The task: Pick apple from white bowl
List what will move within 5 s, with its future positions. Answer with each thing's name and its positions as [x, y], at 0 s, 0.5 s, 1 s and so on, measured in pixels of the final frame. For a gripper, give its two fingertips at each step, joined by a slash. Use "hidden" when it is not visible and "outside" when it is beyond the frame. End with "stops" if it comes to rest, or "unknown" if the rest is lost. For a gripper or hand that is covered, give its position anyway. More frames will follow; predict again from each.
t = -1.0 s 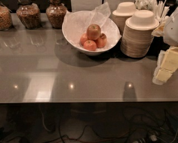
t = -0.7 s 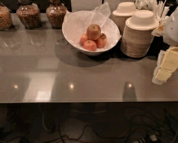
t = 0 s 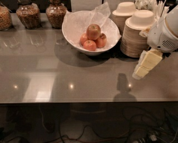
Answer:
robot gripper with yellow fingers: [135, 77]/[140, 34] [121, 65]/[131, 27] [110, 54]/[124, 19] [101, 47]/[117, 16] [98, 46]/[114, 17] [96, 45]/[113, 19] [93, 44]/[112, 20] [91, 44]/[110, 21] [88, 44]/[108, 22] [85, 44]/[105, 22] [83, 43]/[103, 21]

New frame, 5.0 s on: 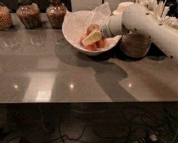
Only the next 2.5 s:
red apple: [94, 32] [94, 32] [94, 32] [94, 30] [95, 28] [95, 27]
robot gripper with yellow fingers: [83, 43]/[103, 21] [84, 40]/[101, 22] [85, 37]/[99, 24] [86, 36]/[99, 22] [87, 35]/[99, 20] [87, 34]/[99, 19]

